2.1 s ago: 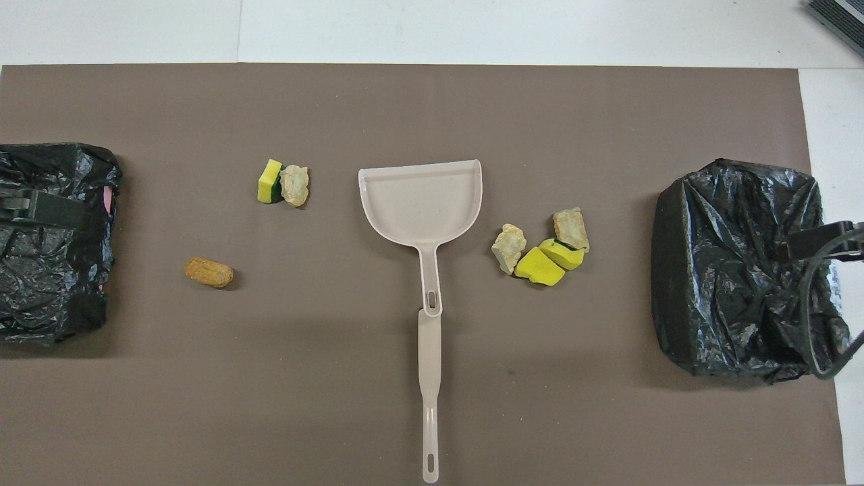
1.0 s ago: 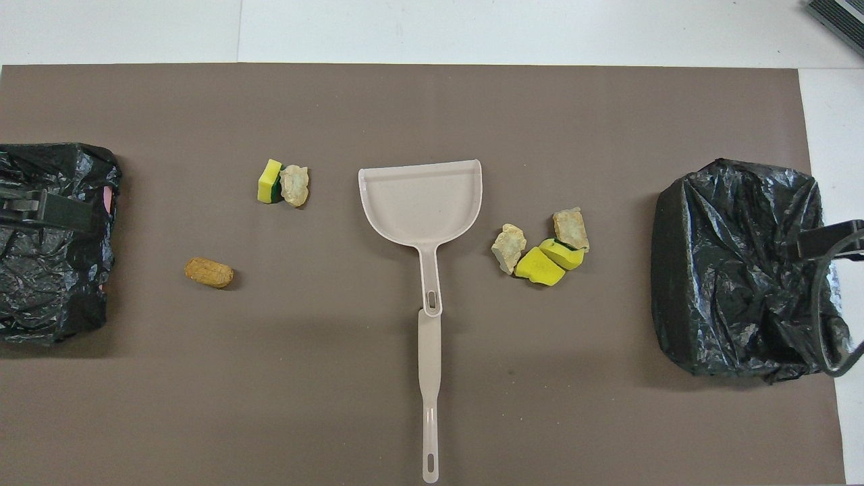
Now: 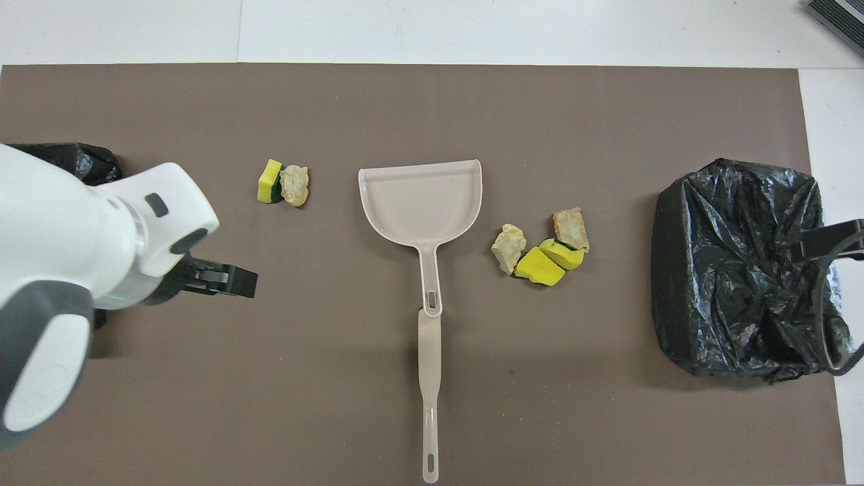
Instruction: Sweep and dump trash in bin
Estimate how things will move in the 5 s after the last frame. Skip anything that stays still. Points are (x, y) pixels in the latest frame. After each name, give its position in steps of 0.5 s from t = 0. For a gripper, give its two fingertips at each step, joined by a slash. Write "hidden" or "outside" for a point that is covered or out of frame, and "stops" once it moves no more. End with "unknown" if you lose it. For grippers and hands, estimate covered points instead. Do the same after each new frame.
beige hand brush: (429, 389) (429, 389) (429, 389) (429, 389) (429, 389) (431, 387) (434, 384) (390, 403) (305, 360) (225, 309) (183, 301)
robot's left gripper: (247, 287)/(176, 278) (349, 353)/(283, 342) (422, 420)/(359, 408) (458, 442)/(403, 435) (456, 442)/(403, 436) (456, 436)/(414, 433) (444, 424)/(429, 424) (400, 452)/(384, 452) (312, 399)/(296, 403) (238, 336)/(222, 343) (194, 330)/(178, 336)
robot's right gripper: outside/(799, 252) outside/(793, 256) (825, 243)/(753, 247) (780, 235)/(712, 241) (747, 226)/(683, 232) (687, 216)/(626, 221) (685, 216)/(624, 220) (677, 214)/(617, 218) (615, 220)/(558, 220) (511, 243)/(456, 239) (446, 274)/(395, 273)

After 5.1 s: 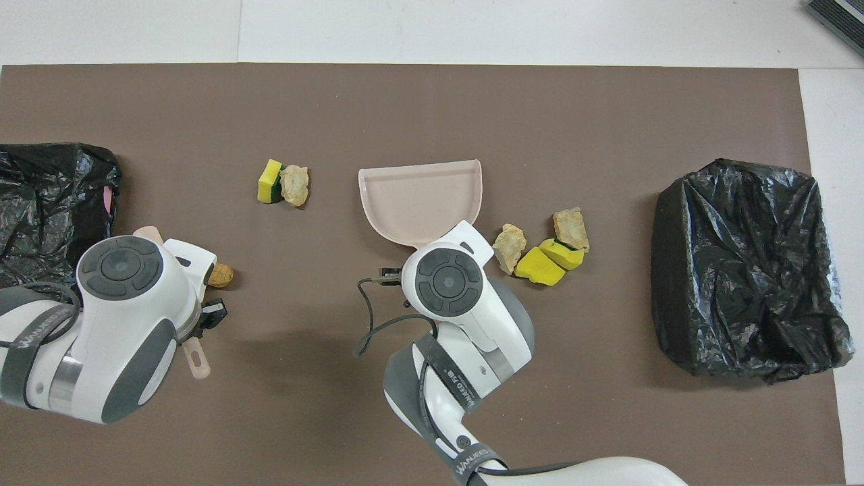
beige dustpan: (423, 213) (423, 213) (424, 213) (425, 215) (429, 223) (434, 231) (435, 238) (430, 244) (427, 247) stops
beige hand brush: (171, 298) (177, 304) (189, 303) (207, 290) (216, 263) (223, 235) (217, 210) (212, 190) (248, 196) (294, 216) (345, 249)
yellow-green sponge piece: (270, 181) (270, 181) (270, 181) (270, 181) (270, 181) (270, 181) (270, 181) (272, 182) (284, 186) (322, 206) (377, 246)
small striped croissant: (294, 185) (294, 185) (294, 185) (294, 185) (294, 185) (294, 185) (294, 185) (296, 186) (307, 191) (342, 214) (403, 241)
brown oblong nugget: (209, 273) (209, 273) (219, 271) (234, 267) (242, 260) (249, 254) (248, 254) (248, 254) (248, 254) hidden hidden
robot's left gripper: (196, 331)/(180, 338) (197, 337)/(180, 342) (208, 339)/(192, 345) (225, 324)/(210, 329) (234, 292)/(220, 297) (241, 267)/(226, 270) (217, 244)/(202, 244) (203, 230)/(188, 227) (230, 230)/(216, 226) (278, 250)/(267, 243) (328, 294)/(316, 287)
robot's right gripper: (448, 276)/(399, 275) (450, 276)/(407, 276) (449, 279)/(412, 279) (441, 281)/(424, 282) (487, 274)/(470, 283) (507, 256)/(498, 272) (516, 246)/(511, 263) (510, 251)/(506, 268) stops

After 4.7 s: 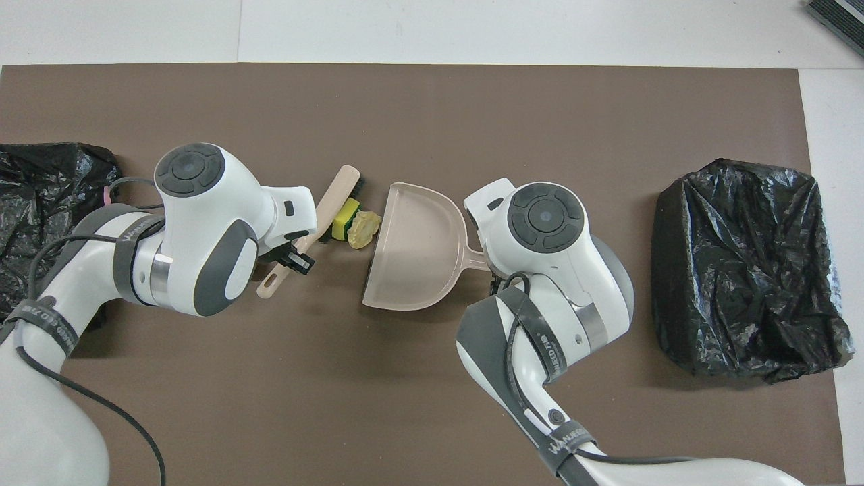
beige dustpan: (424, 250) (433, 252) (433, 252) (433, 252) (433, 252) (433, 252) (433, 252) (433, 251) (430, 246) (429, 242) (458, 228)
beige hand brush: (315, 228) (365, 263) (287, 248) (192, 245) (223, 259) (284, 274) (338, 281) (381, 287) (369, 296) (339, 319) (354, 372)
yellow-green sponge piece: (344, 219) (399, 264) (401, 265) (402, 265) (402, 265) (402, 265) (414, 271) (428, 278) (428, 277) (428, 274) (461, 261)
small striped croissant: (363, 228) (430, 249) (431, 250) (431, 250) (431, 250) (431, 250) (437, 249) (445, 247) (441, 244) (441, 240) (473, 226)
brown oblong nugget: hidden hidden (248, 254) (248, 254) (273, 252) (313, 250) (369, 255) (412, 261) (410, 260) (410, 255) (441, 243)
robot's left gripper: (298, 265)/(286, 258) (347, 303)/(335, 296) (310, 301)/(295, 297) (175, 285)/(159, 284) (208, 307)/(192, 308) (293, 311)/(278, 311) (356, 324)/(342, 321) (381, 325)/(367, 322) (368, 326)/(354, 325) (336, 344)/(320, 344) (358, 415)/(341, 417)
robot's right gripper: (503, 256)/(499, 273) (510, 256)/(506, 273) (511, 255)/(507, 272) (511, 255)/(507, 272) (511, 255)/(507, 272) (511, 255)/(507, 272) (510, 255)/(507, 272) (510, 253)/(507, 270) (503, 250)/(500, 267) (502, 249)/(499, 266) (534, 228)/(532, 246)

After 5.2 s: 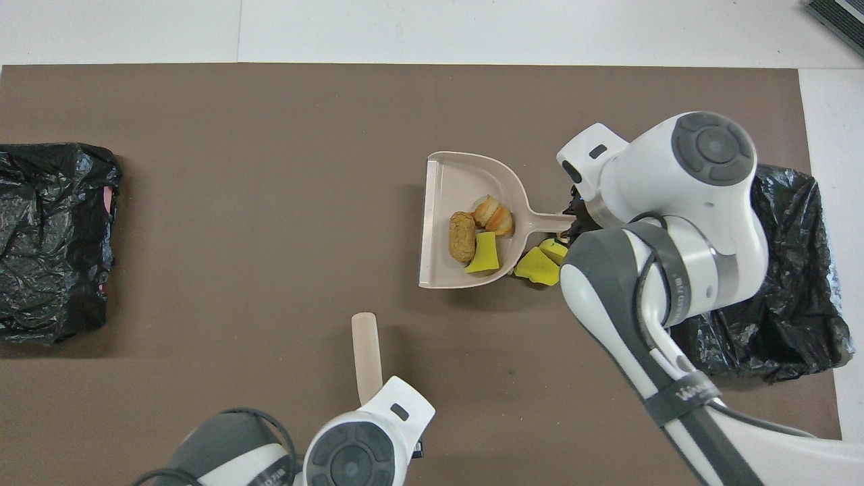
beige dustpan: (478, 220) (562, 206) (662, 202) (761, 230) (829, 264) (840, 273) (860, 271) (860, 267) (859, 254) (792, 231) (704, 206)
beige hand brush: (373, 402) (403, 443) (405, 451) (408, 452) stops
yellow-green sponge piece: (483, 254) (569, 239) (668, 236) (759, 260) (813, 288) (800, 297) (828, 291) (823, 280) (807, 272) stops
small striped croissant: (494, 217) (576, 202) (673, 196) (768, 220) (822, 249) (788, 255) stops
brown oblong nugget: (462, 236) (544, 223) (643, 221) (732, 244) (777, 267) (742, 267) stops
robot's left gripper: (383, 446)/(366, 448) outside outside outside outside (443, 477)/outside (413, 381)/(357, 389) (328, 280)/(268, 282) (240, 198)/(170, 200) (105, 211)/(27, 205) (64, 246)/outside
robot's right gripper: (567, 215)/(566, 233) (664, 188)/(664, 207) (765, 183)/(766, 204) outside outside outside outside outside outside outside (812, 241)/(799, 259)

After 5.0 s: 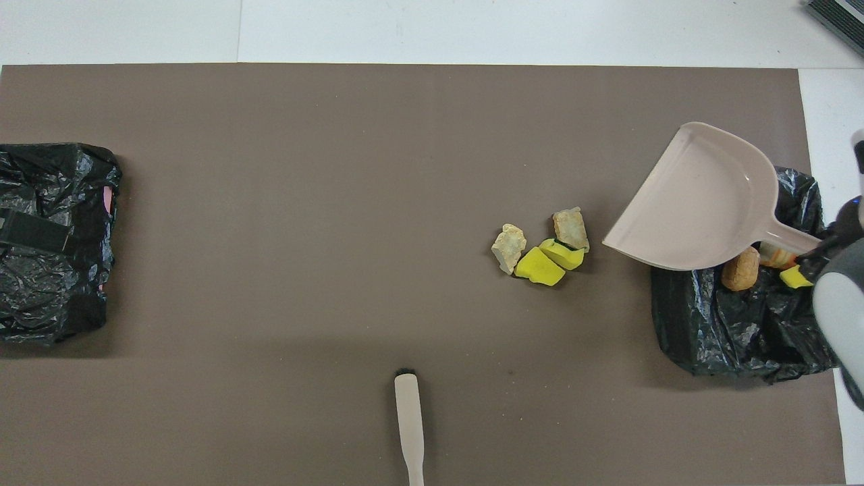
beige dustpan: (707, 207) (585, 191) (483, 193) (427, 202) (408, 206) stops
robot's left gripper: (65, 246)/outside (37, 255)/outside (38, 254)/outside (41, 253)/outside (41, 253)/outside (41, 253)/outside (41, 246)/outside (50, 242)/outside (78, 232)/outside (209, 222)/(138, 207) (327, 230)/(264, 217)
robot's right gripper: (816, 240)/(803, 259) (660, 248)/(643, 259) (516, 263)/(496, 268) (434, 269)/(415, 270) (421, 264)/(390, 265) (446, 264)/(390, 263) (459, 340)/(401, 341) (440, 423)/(383, 424) outside/(382, 484) outside outside

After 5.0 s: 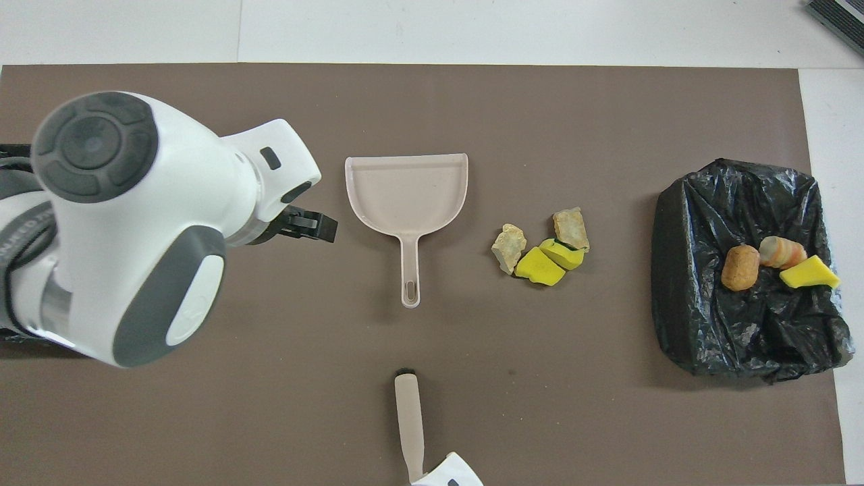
beige dustpan: (408, 205) (408, 205) (408, 205) (408, 205) (410, 205) (411, 198) (391, 191) (385, 218) (389, 237) (399, 263) (408, 286)
beige hand brush: (412, 451) (412, 451) (421, 452) (455, 434) (538, 394) (610, 348) (638, 304) (626, 277) (614, 273) (590, 278) (564, 285)
tan square bread piece: (570, 228) (570, 228) (570, 228) (570, 228) (570, 228) (570, 228) (570, 228) (570, 228) (569, 228) (559, 231) (536, 236)
wide yellow sponge piece: (539, 267) (539, 267) (539, 267) (539, 267) (539, 267) (539, 267) (539, 267) (539, 267) (538, 267) (534, 268) (517, 278)
narrow yellow sponge piece: (563, 254) (563, 254) (563, 254) (563, 254) (563, 254) (563, 254) (563, 254) (563, 254) (562, 254) (552, 255) (533, 263)
robot's left gripper: (325, 230)/(261, 217) (408, 244)/(354, 235) (420, 250)/(370, 241) (429, 258)/(382, 248) (419, 263)/(390, 257) (408, 253)/(391, 249) (358, 250)/(342, 242) (339, 265)/(327, 251) (336, 271)/(327, 255) (341, 286)/(337, 268) (343, 303)/(342, 285)
robot's right gripper: outside outside outside (456, 484)/(440, 482) (545, 442)/(528, 441) (635, 396)/(618, 397) (660, 337)/(645, 340) (649, 313)/(635, 317) (632, 312)/(618, 314) (604, 319)/(590, 319) (567, 329)/(553, 329)

